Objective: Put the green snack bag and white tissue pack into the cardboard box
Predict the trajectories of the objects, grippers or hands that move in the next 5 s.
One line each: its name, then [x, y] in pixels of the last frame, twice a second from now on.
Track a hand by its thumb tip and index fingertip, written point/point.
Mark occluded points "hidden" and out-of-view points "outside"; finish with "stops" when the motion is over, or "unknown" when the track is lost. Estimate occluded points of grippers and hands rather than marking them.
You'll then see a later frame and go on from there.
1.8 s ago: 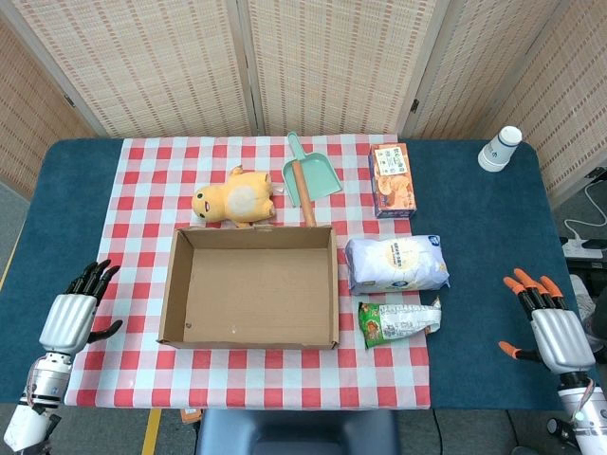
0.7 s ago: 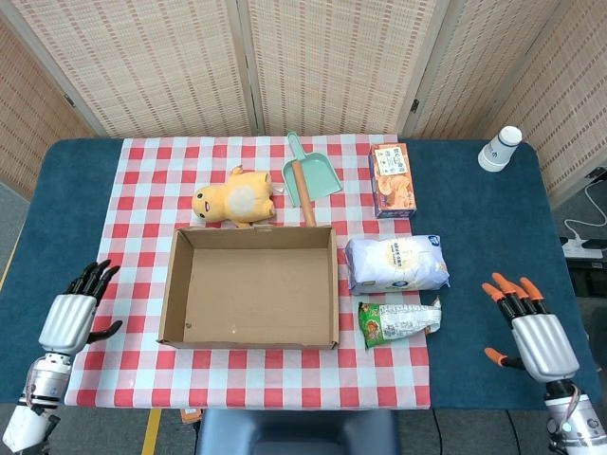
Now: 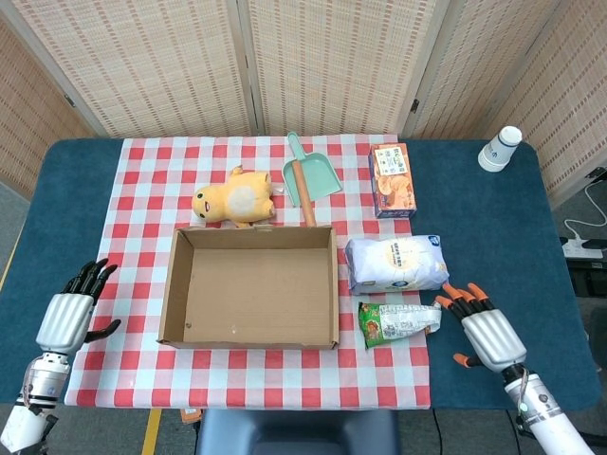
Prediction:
green snack bag: [398, 321] [398, 321] [398, 321] [398, 321] [398, 321] [398, 321] [398, 325] [400, 325] [400, 318] [399, 312] [383, 303]
right robot hand: [454, 356]/[436, 298] [438, 354]/[419, 298] [428, 353]/[411, 302] [423, 353]/[407, 303] [422, 349]/[409, 305] [420, 346]/[410, 308] [418, 344]/[411, 315] [420, 342]/[414, 320] [420, 341]/[416, 320] [421, 340]/[417, 318] [409, 332]/[403, 311]

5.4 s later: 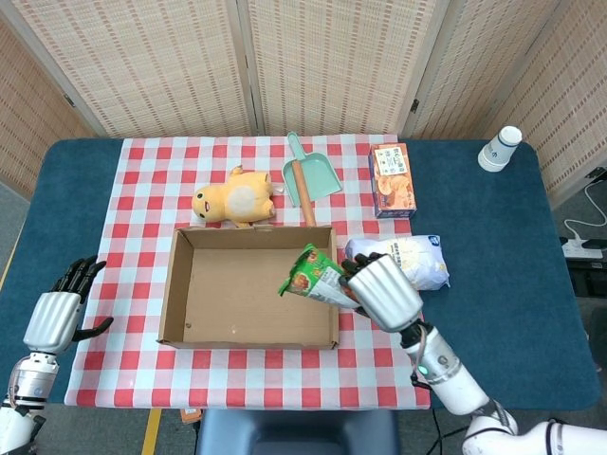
green snack bag: [321, 281] [258, 271] [249, 280] [259, 294] stops
white tissue pack: [396, 264] [396, 264] [396, 264] [396, 264] [396, 264] [396, 264] [396, 264] [396, 264] [396, 267] [396, 270] [400, 244]
right robot hand: [355, 308]/[345, 290] [289, 294]/[277, 277] [271, 291]/[244, 255] [305, 279]/[266, 221] [389, 262]/[359, 198] [442, 275]/[422, 210] [426, 281]/[405, 221] [408, 285]/[387, 227] [402, 287]/[383, 237] [399, 286]/[387, 247] [406, 265]/[393, 222]

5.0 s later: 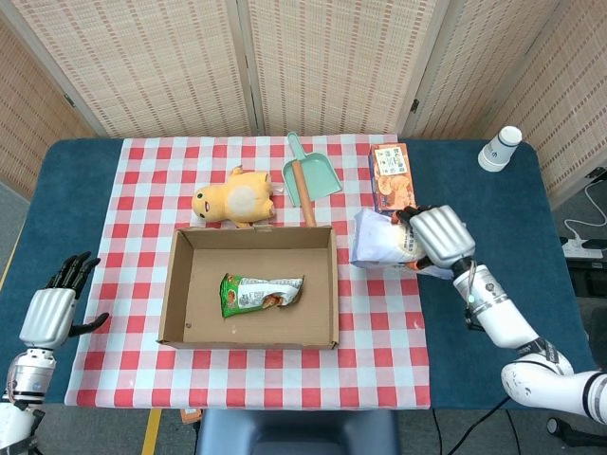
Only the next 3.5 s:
white tissue pack: [400, 244] [325, 235] [244, 274] [241, 285] [244, 268] stops
right robot hand: [406, 265]/[393, 222] [336, 260]/[315, 212] [259, 296]/[230, 253] [255, 301]/[220, 250] [284, 267]/[244, 202] [380, 281]/[354, 212] [492, 307]/[483, 234] [502, 332]/[496, 261]

